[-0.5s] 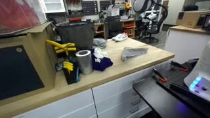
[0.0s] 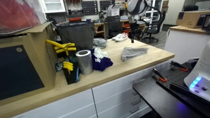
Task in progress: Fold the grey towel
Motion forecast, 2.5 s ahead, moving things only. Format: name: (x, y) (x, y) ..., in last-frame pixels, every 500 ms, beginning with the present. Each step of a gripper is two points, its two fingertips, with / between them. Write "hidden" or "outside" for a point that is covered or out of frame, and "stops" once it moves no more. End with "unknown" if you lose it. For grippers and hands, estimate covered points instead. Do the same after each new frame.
gripper: (138, 40)/(133, 43) (135, 41)/(130, 43) (133, 42)/(130, 44) (132, 36)/(127, 38) (132, 29)/(125, 31) (132, 22)/(124, 24)

